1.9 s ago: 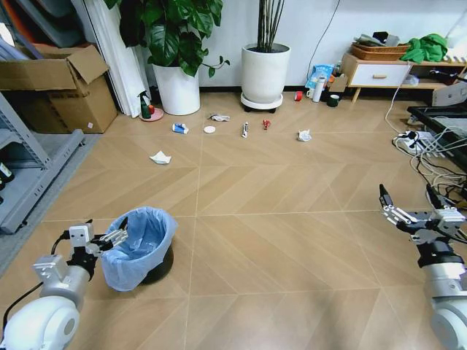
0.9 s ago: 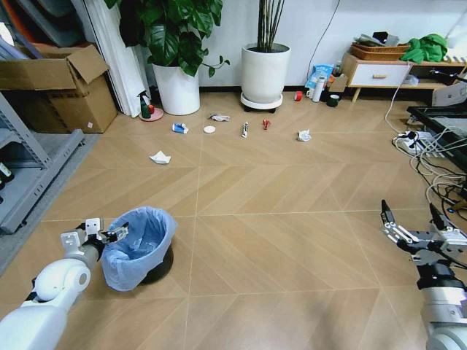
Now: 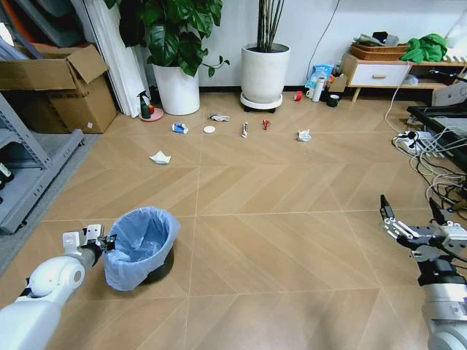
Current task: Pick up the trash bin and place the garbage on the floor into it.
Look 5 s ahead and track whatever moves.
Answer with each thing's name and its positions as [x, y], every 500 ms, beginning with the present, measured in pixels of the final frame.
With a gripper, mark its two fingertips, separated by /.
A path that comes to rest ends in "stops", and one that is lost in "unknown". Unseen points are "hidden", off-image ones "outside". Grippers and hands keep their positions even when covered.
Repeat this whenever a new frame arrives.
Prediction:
trash bin with blue liner: [142, 249] [135, 235] [128, 222] [129, 220] [132, 221] [135, 222] [135, 222] [136, 223] stops
white paper tissue: [161, 158] [161, 158] [161, 158] [162, 164] [165, 172] [167, 180] [185, 195] [200, 214] [217, 240] [232, 265] [236, 283]
crushed blue paper cup: [180, 128] [180, 128] [180, 128] [182, 133] [185, 139] [188, 144] [204, 155] [217, 167] [232, 183] [245, 198] [248, 209]
white round cup lid: [209, 130] [209, 130] [209, 130] [212, 134] [216, 140] [219, 145] [237, 155] [252, 168] [270, 184] [286, 199] [291, 210]
robot's left gripper: [114, 237]/[114, 237] [107, 223]/[107, 223] [88, 211]/[89, 211] [91, 213]/[91, 213] [96, 215]/[96, 215] [98, 215]/[98, 215] [99, 215]/[99, 215] [100, 216]/[100, 216] [100, 215]/[100, 215] stops
robot's right gripper: [427, 200]/[386, 198] [433, 212]/[390, 210] [424, 229]/[383, 225] [423, 234]/[383, 230] [423, 233]/[383, 230] [423, 232]/[383, 229] [423, 231]/[383, 228] [422, 231]/[382, 228] [421, 230]/[381, 228] [419, 228]/[379, 227] [366, 228]/[336, 235]

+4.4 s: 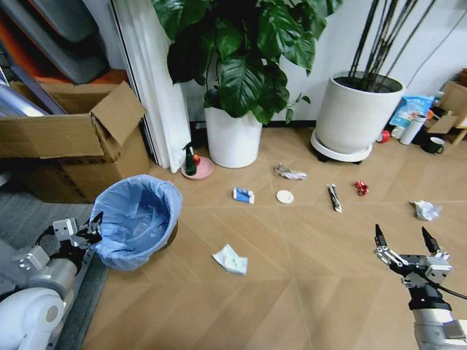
trash bin with blue liner: [136, 222] [138, 221] [147, 226] [148, 228] [145, 227] [142, 226] [142, 226] [143, 227] [157, 235] [184, 254] [186, 249]
white paper tissue: [231, 260] [236, 284] [236, 281] [236, 281] [236, 281] [236, 281] [238, 280] [240, 278] [255, 248] [266, 189] [216, 196]
crushed blue paper cup: [244, 195] [248, 209] stops
white round cup lid: [285, 197] [291, 210] stops
robot's left gripper: [100, 215]/[100, 215] [102, 215]/[102, 215] [112, 217]/[112, 217] [114, 218]/[114, 218] [109, 218]/[109, 218] [106, 218]/[106, 218] [105, 216]/[105, 216] [106, 217]/[106, 217] [123, 222]/[123, 222] [156, 236]/[156, 236] [161, 227]/[161, 227]
robot's right gripper: [419, 229]/[380, 227] [390, 229]/[356, 231] [318, 253]/[299, 267] [277, 278]/[264, 299] [259, 281]/[248, 303] [240, 284]/[229, 304] [239, 286]/[234, 295] [239, 290]/[239, 291] [253, 260]/[253, 260] [271, 202]/[270, 202] [231, 202]/[231, 203]

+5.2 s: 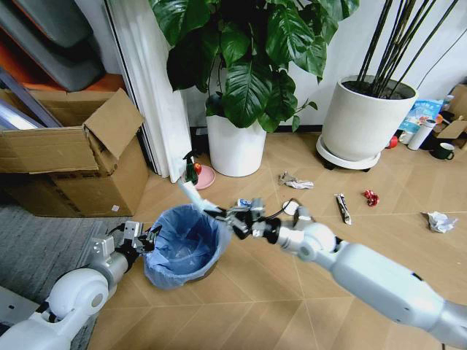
trash bin with blue liner: [187, 246] [184, 244] [183, 244] [181, 242] [180, 238] [178, 239] [174, 240] [173, 241] [174, 241] stops
white paper tissue: [196, 198] [182, 216] [192, 224] [198, 219] [195, 234] [182, 258] [179, 259] [177, 260] [178, 260] stops
crushed blue paper cup: [247, 208] [247, 208] [247, 208] [247, 208] [247, 208] [247, 208] [247, 208] [247, 208] [248, 213] [251, 237] [253, 252]
white round cup lid: [291, 208] [291, 208] [291, 208] [291, 208] [291, 208] [291, 208] [291, 208] [291, 208] [293, 214] [300, 238] [305, 253]
robot's left gripper: [159, 228]/[160, 228] [157, 227]/[158, 227] [158, 227]/[158, 227] [156, 226]/[156, 226] [151, 221]/[151, 221] [151, 224]/[151, 224] [144, 226]/[144, 226] stops
robot's right gripper: [209, 211]/[209, 211] [190, 226]/[190, 226] [189, 224]/[185, 234] [197, 209]/[191, 236] [209, 212]/[202, 238] [243, 203]/[234, 225] [325, 207]/[307, 218] [366, 229]/[342, 230] [364, 235]/[340, 234] [361, 235]/[338, 235] [359, 234]/[335, 235]

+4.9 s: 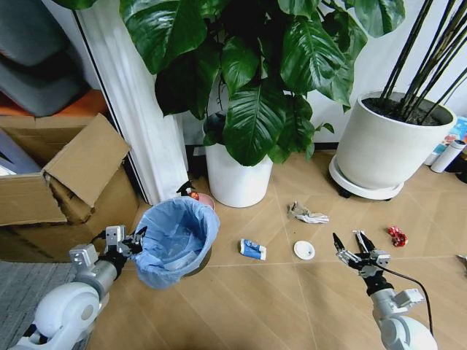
trash bin with blue liner: [177, 242] [178, 241] [182, 243] [181, 244] [180, 245] [179, 245] [179, 244] [181, 246] [188, 254] stops
white paper tissue: [181, 260] [182, 260] [185, 262] [184, 264] [183, 265] [182, 264] [182, 263] [183, 265] [189, 273] stops
crushed blue paper cup: [253, 249] [255, 262] [255, 268] [255, 270] [255, 270] [256, 270] [256, 270] [259, 265] [273, 232] [241, 225] [198, 226]
white round cup lid: [304, 250] [309, 263] [310, 268] stops
robot's left gripper: [145, 229]/[145, 229] [146, 228]/[146, 228] [149, 228]/[149, 228] [151, 230]/[151, 230] [150, 231]/[150, 231] [150, 231]/[150, 231] [149, 229]/[149, 229] [149, 230]/[149, 230] [159, 237]/[159, 237] [166, 241]/[166, 241] [165, 236]/[165, 236]
robot's right gripper: [359, 234]/[336, 235] [357, 235]/[334, 236] [338, 242]/[317, 248] [305, 262]/[292, 278] [281, 262]/[270, 278] [258, 263]/[250, 275] [260, 268]/[257, 272] [262, 269]/[262, 269] [285, 233]/[285, 233] [251, 212]/[251, 212] [204, 223]/[204, 223]

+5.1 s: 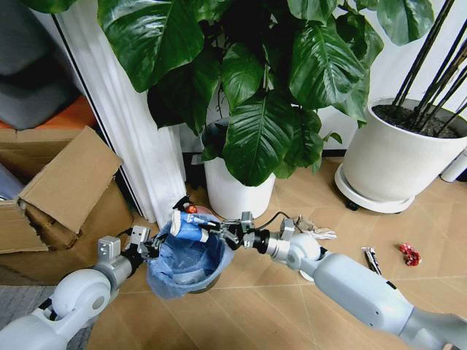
crushed blue paper cup: [190, 227] [196, 255] [202, 267] stops
white round cup lid: [310, 270] [310, 270] [310, 270] [310, 270] [310, 270] [310, 270] [311, 270] [312, 267] [306, 250] [254, 237] [202, 224]
robot's right gripper: [200, 228]/[200, 228] [206, 220]/[202, 232] [271, 208]/[255, 222] [313, 249]/[293, 253] [308, 263]/[287, 265] [305, 268]/[287, 269] [302, 272]/[295, 273] [306, 272]/[306, 272] [294, 241]/[294, 241] [241, 224]/[240, 224] [196, 227]/[196, 227]

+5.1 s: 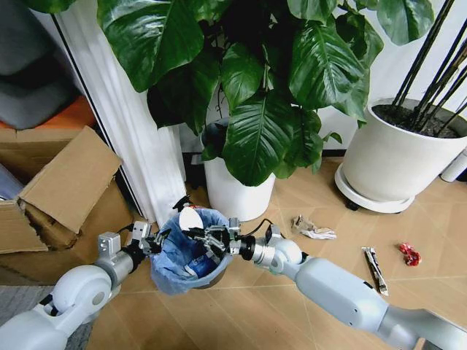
white round cup lid: [191, 222] [204, 223] [214, 231] [214, 259] [214, 261] [213, 262] [215, 262] stops
robot's right gripper: [189, 230]/[189, 230] [204, 228]/[201, 243] [218, 219]/[213, 244] [234, 218]/[228, 244] [290, 221]/[279, 239] [358, 242]/[336, 248] [371, 262]/[348, 260] stops

